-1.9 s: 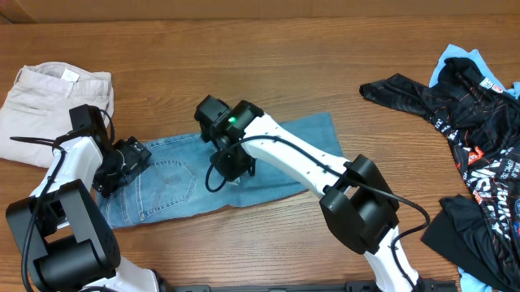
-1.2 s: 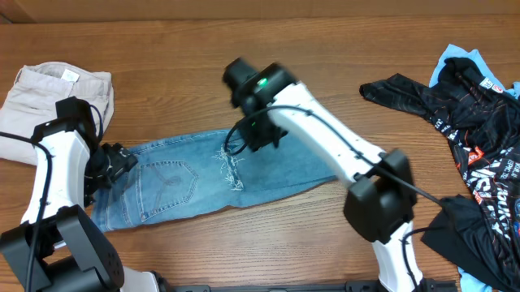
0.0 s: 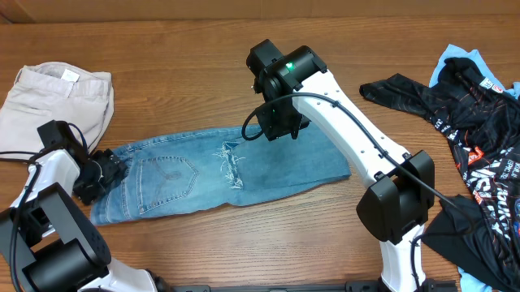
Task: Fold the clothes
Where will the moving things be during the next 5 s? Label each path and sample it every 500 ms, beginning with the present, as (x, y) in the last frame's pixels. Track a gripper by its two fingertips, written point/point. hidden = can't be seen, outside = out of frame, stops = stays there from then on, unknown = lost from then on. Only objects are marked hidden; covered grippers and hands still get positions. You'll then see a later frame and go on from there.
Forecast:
blue denim jeans: (219, 169) (219, 167) (187, 160) (177, 149) (213, 142) (229, 138) (232, 137) (235, 137) (238, 138) (239, 144) (240, 144)
robot's left gripper: (103, 192)/(124, 171) (119, 175)/(121, 173) (77, 140)/(79, 139) (88, 94)/(89, 93) (185, 80)/(186, 80) (198, 80)/(200, 79) (202, 80)/(203, 79) (225, 81)/(228, 80) (245, 86)/(253, 82) (260, 76)/(271, 72) (205, 94)/(224, 87)
robot's right gripper: (271, 136)/(287, 130) (272, 136)/(288, 129) (315, 111)/(333, 109) (356, 100)/(374, 102) (356, 100)/(374, 101) (348, 116)/(362, 118) (318, 148)/(330, 148) (306, 152)/(319, 151) (305, 153)/(318, 152) (305, 153)/(317, 152) (306, 149)/(322, 149)

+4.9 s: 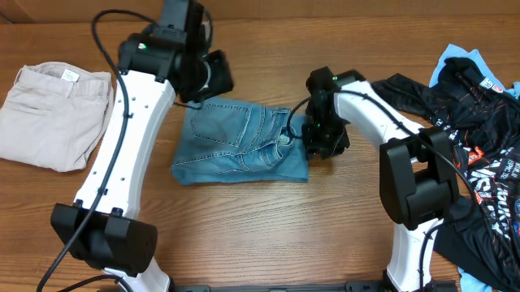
blue denim jeans: (240, 144) (240, 144) (240, 144) (246, 144) (259, 145) (275, 146) (277, 141) (279, 136) (281, 136) (292, 133) (290, 133)
robot's left gripper: (215, 91)/(230, 85) (195, 113)/(214, 107) (195, 129)/(215, 123) (194, 125)/(218, 118) (207, 140)/(230, 133) (221, 154)/(240, 149) (221, 156)/(237, 152) (204, 102)/(235, 96) (205, 130)/(231, 123) (218, 166)/(226, 164) (208, 133)/(225, 129)
robot's right gripper: (308, 157)/(323, 156) (276, 132)/(296, 135) (269, 159)/(279, 160) (284, 144)/(284, 144) (316, 149)/(316, 149) (335, 156)/(337, 155) (344, 130)/(352, 130) (341, 105)/(354, 106) (311, 132)/(323, 133) (320, 114)/(335, 113) (310, 118)/(325, 114)

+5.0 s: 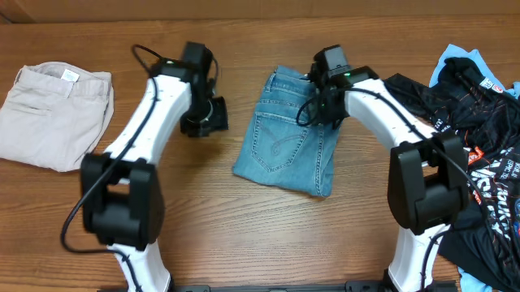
blue denim jeans: (290, 133) (241, 162) (237, 165) (239, 165) (231, 162) (185, 146) (140, 131) (96, 115) (63, 102) (58, 102) (57, 109)
robot's left gripper: (208, 133)/(225, 129) (192, 129)/(215, 121) (187, 119)/(223, 117) (206, 127)/(234, 128) (226, 129)/(235, 130) (211, 130)/(212, 130) (113, 105)/(114, 105) (69, 82)/(70, 82) (28, 69)/(30, 69) (22, 65)/(24, 65) outside/(19, 81)
robot's right gripper: (310, 118)/(325, 114) (263, 150)/(279, 142) (269, 146)/(289, 138) (273, 144)/(293, 137) (275, 144)/(294, 137) (320, 110)/(343, 106) (354, 104)/(379, 103) stops

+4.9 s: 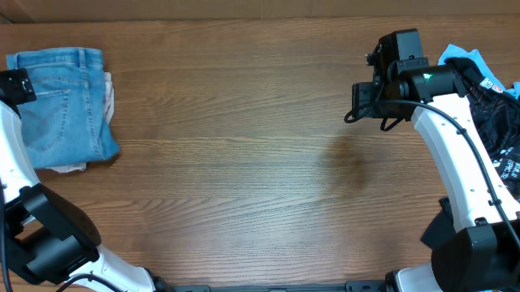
robot's left gripper: outside/(15, 85) (75, 75)/(119, 68) (115, 120)/(157, 107) (92, 135)/(144, 124) (94, 182)/(148, 173) (100, 197)/(152, 187) stops
robot's right gripper: (354, 106)/(380, 105) (342, 93)/(383, 92) (339, 82)/(381, 82) (365, 90)/(412, 92) (368, 162)/(413, 164) (367, 175)/(412, 178) (373, 166)/(420, 164) (369, 164)/(414, 158) (364, 167)/(407, 162) stops

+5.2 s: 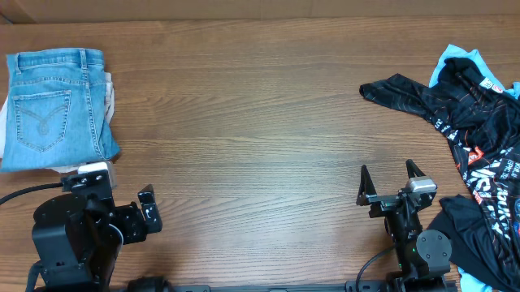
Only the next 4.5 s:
robot's left gripper: (99, 198)/(152, 188) (128, 193)/(174, 190) (129, 165)/(176, 164) (136, 171)/(180, 171) stops

